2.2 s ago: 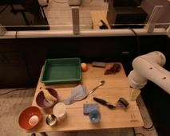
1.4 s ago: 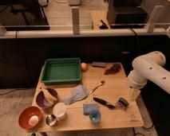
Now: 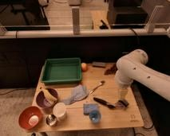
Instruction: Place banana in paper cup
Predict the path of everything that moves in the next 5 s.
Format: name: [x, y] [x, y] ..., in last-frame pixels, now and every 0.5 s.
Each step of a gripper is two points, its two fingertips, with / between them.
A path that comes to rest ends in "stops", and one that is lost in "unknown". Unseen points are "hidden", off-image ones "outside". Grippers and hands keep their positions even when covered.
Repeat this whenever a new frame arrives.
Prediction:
robot's right gripper: [120, 97]/[114, 78] [111, 96]/[104, 77] [103, 94]/[94, 76] [97, 92]/[87, 75] [91, 90]/[80, 74] [87, 89]/[76, 74] [84, 88]/[73, 73] [80, 87]/[68, 73] [77, 87]/[65, 73] [75, 86]/[63, 74] [74, 86]/[61, 74]

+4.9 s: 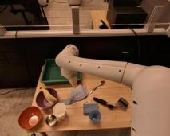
robot's right gripper: [74, 86]/[61, 74] [73, 86]/[60, 74] [72, 86]/[60, 75] [71, 85]/[58, 75] [69, 86]/[57, 76] [67, 85]/[54, 76] [65, 86]/[52, 78] [63, 86]/[49, 79] [54, 83]/[37, 78] [52, 86]/[34, 83] [52, 89]/[35, 88]

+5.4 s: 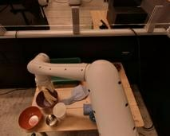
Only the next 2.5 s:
robot's right gripper: [52, 91]/[37, 90] [53, 93]/[38, 92] [54, 94]/[40, 93] [56, 94]/[38, 93] stops

